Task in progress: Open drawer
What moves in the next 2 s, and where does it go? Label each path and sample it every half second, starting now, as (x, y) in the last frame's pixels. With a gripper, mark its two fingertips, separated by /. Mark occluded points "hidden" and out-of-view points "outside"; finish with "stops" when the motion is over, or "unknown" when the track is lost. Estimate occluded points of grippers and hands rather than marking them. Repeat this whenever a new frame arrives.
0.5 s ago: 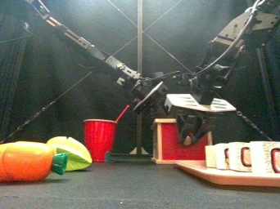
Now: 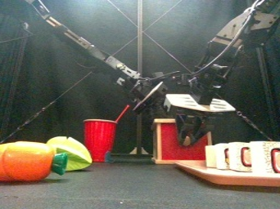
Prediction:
red wooden drawer: (181, 141) (182, 141) (185, 141) (187, 140) (188, 140)
toy sandwich slice: (227, 156) (227, 156) (228, 156) (231, 157) (234, 157)
toy sandwich slice: (243, 157) (243, 157) (244, 157) (250, 157) (254, 158)
toy sandwich end piece: (267, 157) (267, 157) (268, 157) (272, 158) (275, 158)
right gripper: (181, 143)/(192, 143) (182, 143)/(193, 142) (185, 143)/(197, 143) (188, 143)/(200, 143) (189, 141)/(201, 141)

